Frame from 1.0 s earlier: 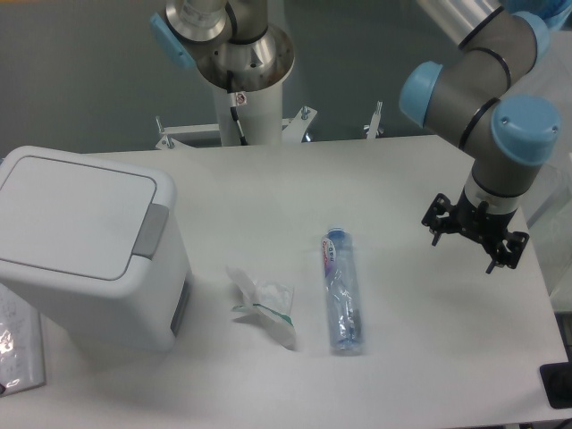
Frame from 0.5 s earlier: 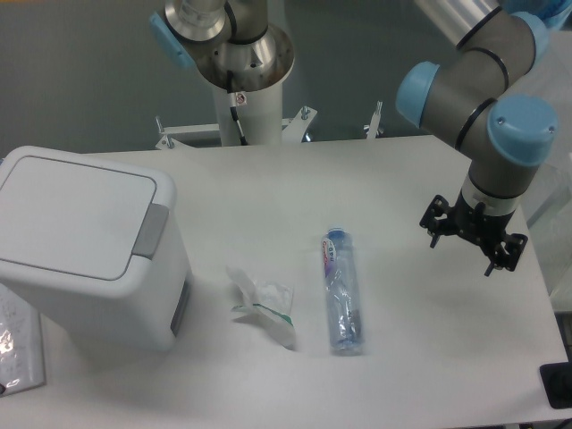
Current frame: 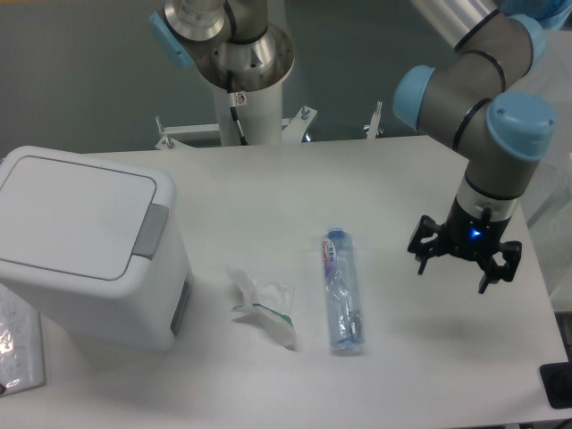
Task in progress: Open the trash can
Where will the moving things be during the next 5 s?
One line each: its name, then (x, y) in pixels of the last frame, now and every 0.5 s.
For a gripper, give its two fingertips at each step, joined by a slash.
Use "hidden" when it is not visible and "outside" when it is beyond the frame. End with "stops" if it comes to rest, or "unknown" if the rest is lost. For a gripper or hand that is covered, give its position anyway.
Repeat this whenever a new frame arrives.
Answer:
white trash can lid: (73, 216) (73, 216) (73, 216) (73, 216) (73, 216) (73, 216) (73, 216) (73, 216) (73, 216) (14, 175) (11, 186)
gripper: (464, 289)/(408, 272) (431, 312)/(370, 301) (368, 322)/(302, 312) (286, 326)/(207, 301) (263, 317)/(191, 292) (216, 259)/(148, 232) (199, 264)/(133, 237) (198, 269)/(133, 245) (201, 266)/(136, 243) (204, 267)/(139, 245) (263, 281)/(193, 261)

